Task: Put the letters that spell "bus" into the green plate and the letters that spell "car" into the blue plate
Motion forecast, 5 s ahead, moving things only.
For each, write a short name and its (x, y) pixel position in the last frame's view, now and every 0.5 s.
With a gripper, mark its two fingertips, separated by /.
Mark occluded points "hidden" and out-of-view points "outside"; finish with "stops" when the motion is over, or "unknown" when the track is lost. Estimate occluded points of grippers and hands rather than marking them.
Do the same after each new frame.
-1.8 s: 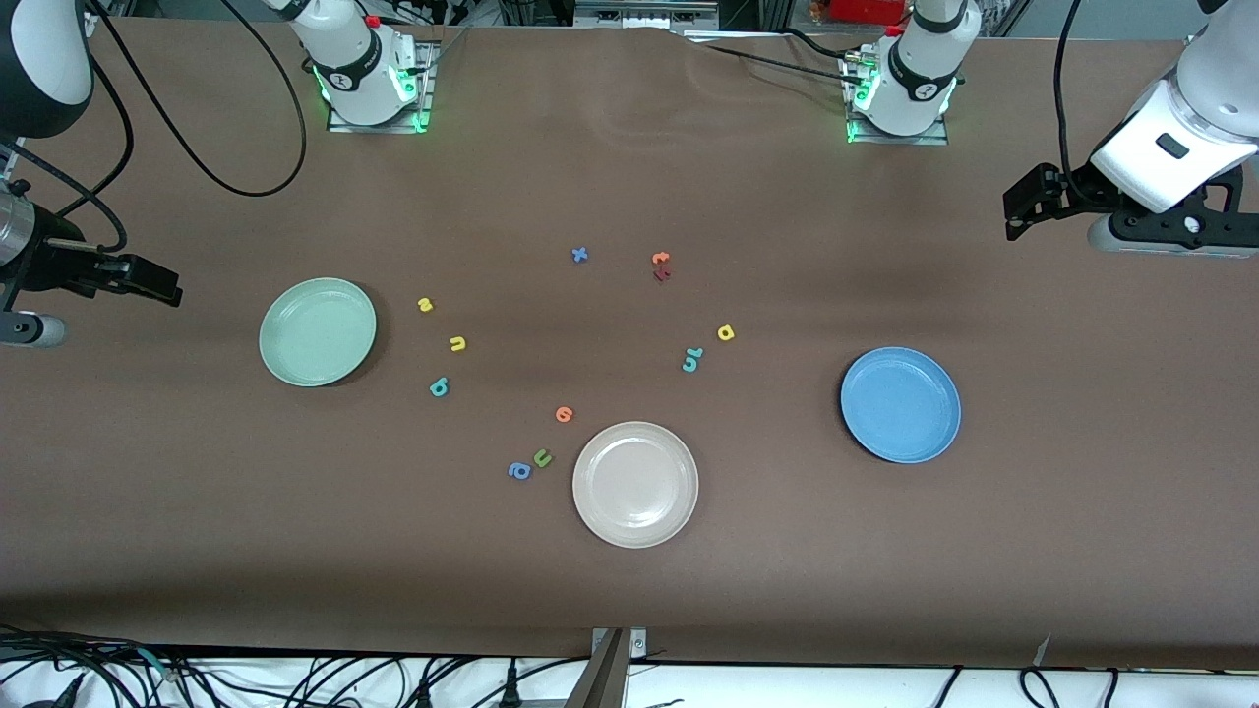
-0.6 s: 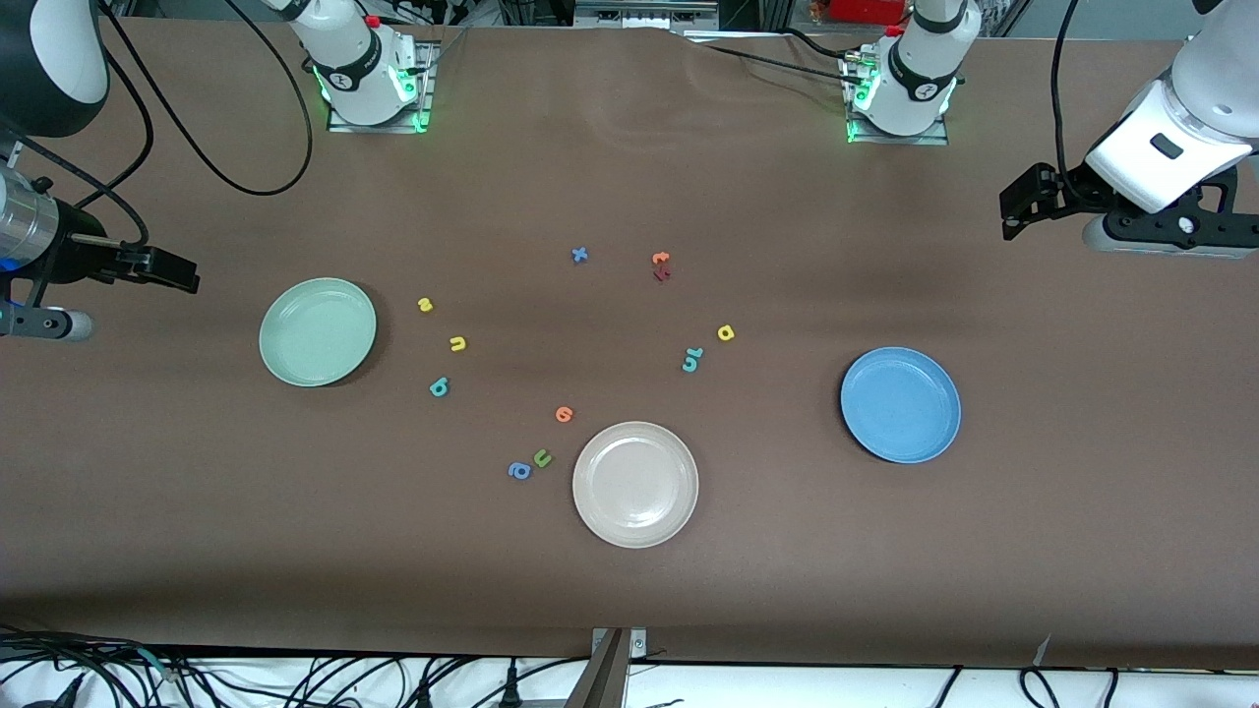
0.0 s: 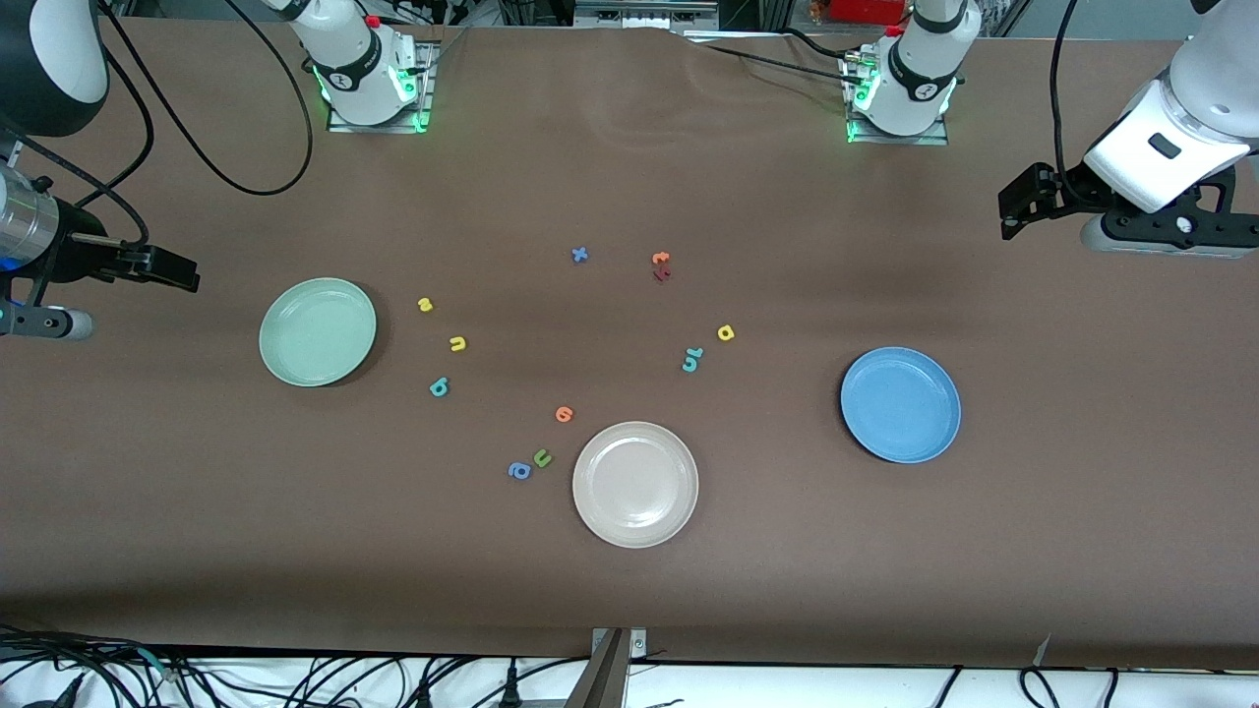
robot's left gripper: (1008, 231)/(1093, 237) (1008, 231)/(1093, 237) (1008, 231)/(1093, 237) (1008, 231)/(1093, 237) (1008, 231)/(1093, 237) (1008, 231)/(1093, 237) (1008, 231)/(1093, 237) (1008, 231)/(1092, 237) (1003, 232)/(1087, 238) (886, 259)/(955, 275) (769, 301)/(825, 323)
robot's right gripper: (119, 275)/(194, 284) (120, 275)/(195, 283) (122, 274)/(197, 282) (125, 274)/(199, 282) (127, 273)/(201, 282) (131, 273)/(204, 281) (131, 273)/(204, 281) (174, 273)/(245, 285) (266, 294)/(327, 309) (353, 300)/(407, 314) (383, 299)/(431, 311)

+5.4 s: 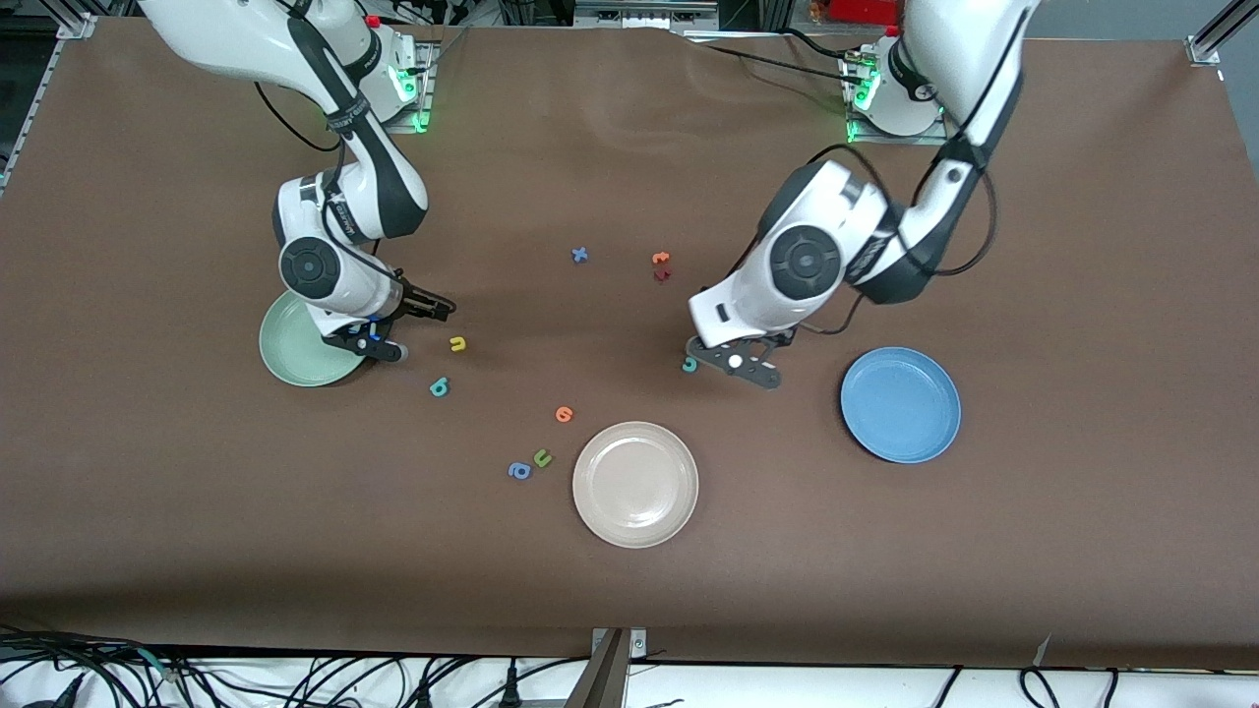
robot's left gripper: (714, 320)/(747, 335) (704, 338)/(740, 357) (712, 323)/(746, 343) (713, 321)/(747, 341) (712, 322)/(745, 341) (715, 329)/(734, 341) (718, 332)/(730, 339) (748, 335)/(761, 344) (854, 366)/(868, 376) (889, 385)/(903, 396) (854, 381)/(892, 411)
robot's right gripper: (395, 301)/(438, 312) (404, 296)/(440, 308) (407, 297)/(443, 309) (407, 298)/(443, 309) (409, 299)/(442, 309) (412, 301)/(442, 311) (419, 304)/(435, 309) (417, 301)/(431, 305) (371, 297)/(386, 301) (290, 303)/(306, 305) (273, 311)/(312, 314)

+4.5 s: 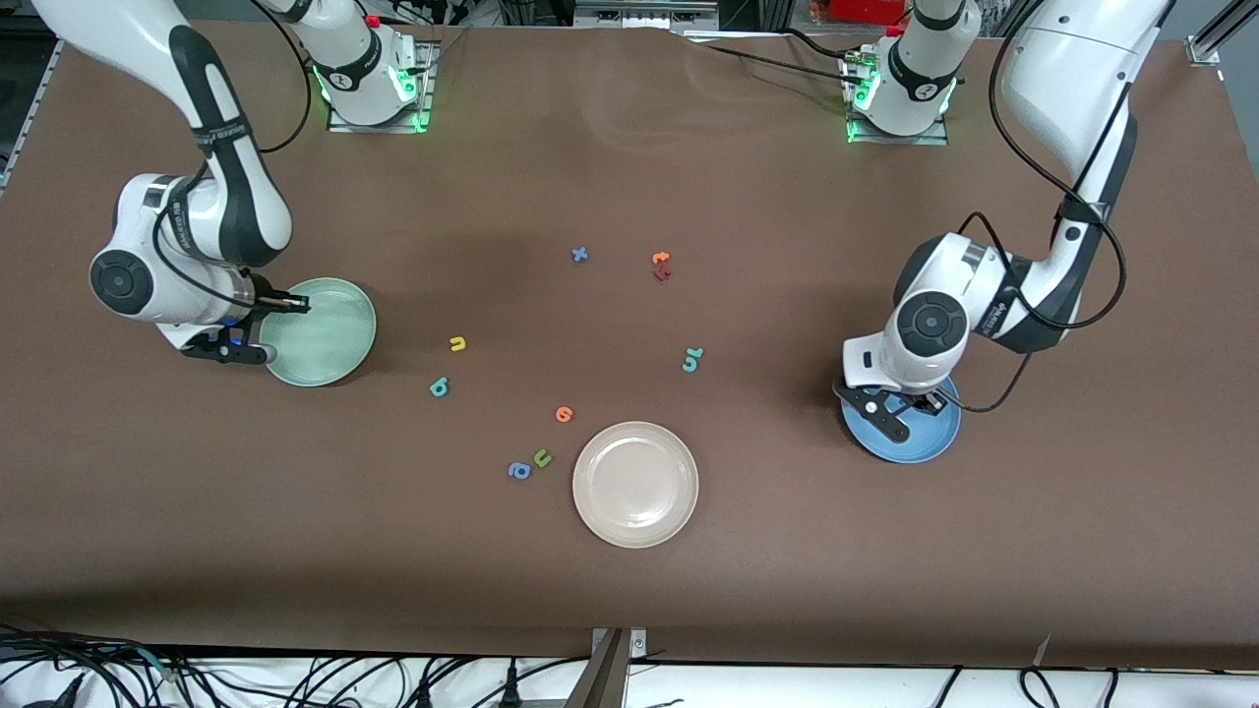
robot's left gripper: (890, 386)/(903, 397) (852, 380)/(891, 410) (739, 344)/(791, 364) (665, 323)/(715, 334) (672, 343)/(711, 353) (676, 344)/(712, 354) (685, 346)/(700, 351) (702, 343)/(717, 347) (799, 357)/(815, 363) (872, 381)/(889, 387) (856, 386)/(896, 403)
robot's right gripper: (289, 303)/(305, 305) (273, 311)/(313, 314) (336, 322)/(382, 331) (430, 336)/(472, 351) (434, 336)/(473, 351) (439, 337)/(472, 350) (450, 341)/(465, 347) (450, 341)/(464, 346) (371, 319)/(387, 324) (307, 319)/(322, 321) (295, 323)/(341, 330)

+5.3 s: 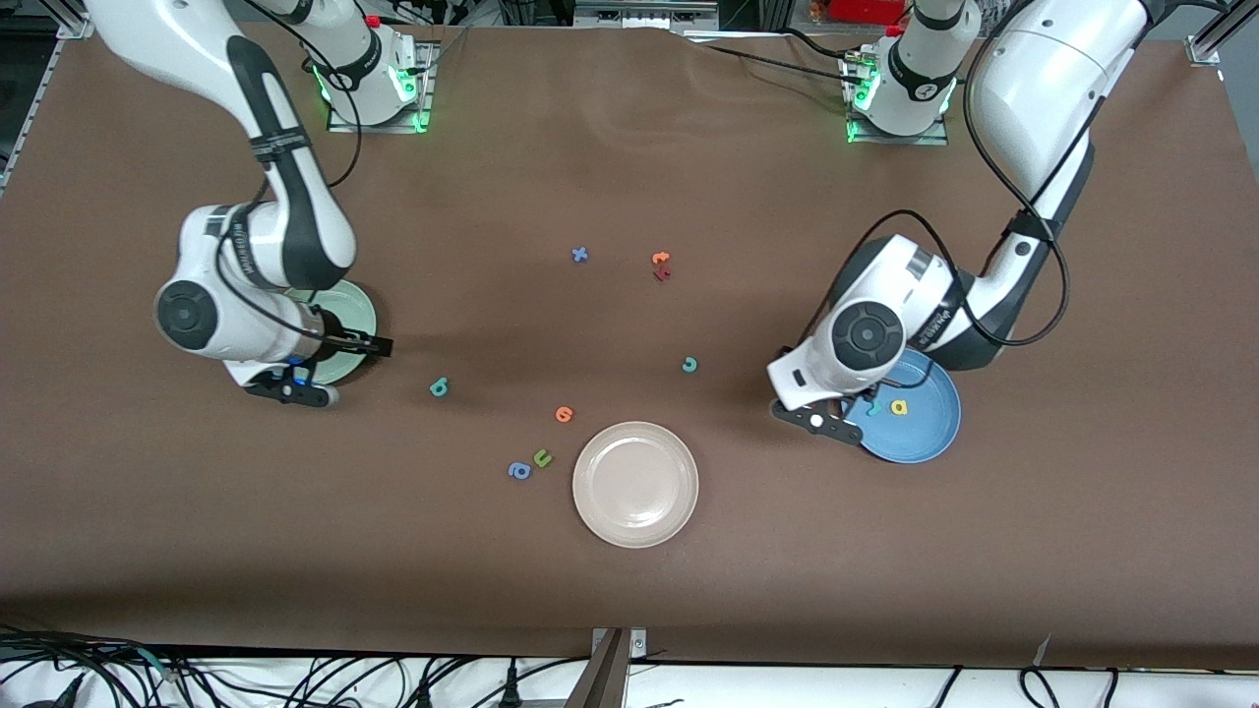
teal letter b: (439, 387) (439, 387) (439, 387) hidden hidden hidden (344, 313) stops
teal letter c: (689, 364) hidden hidden hidden hidden hidden hidden hidden (868, 425) stops
robot's left gripper: (792, 370)/(846, 389) (689, 352)/(741, 367) (673, 352)/(711, 365) (670, 353)/(697, 363) (683, 359)/(695, 363) (789, 385)/(802, 390) (864, 391)/(879, 397) (850, 382)/(897, 403) (879, 346)/(945, 368) (975, 312)/(1057, 324) (1026, 252)/(1110, 257)
robot's right gripper: (336, 337)/(386, 346) (400, 370)/(445, 382) (424, 376)/(461, 387) (422, 382)/(456, 391) (431, 388)/(447, 392) (398, 369)/(414, 373) (333, 315)/(349, 318) (318, 309)/(359, 317) (219, 286)/(277, 295) (138, 252)/(209, 258) (130, 251)/(206, 255)

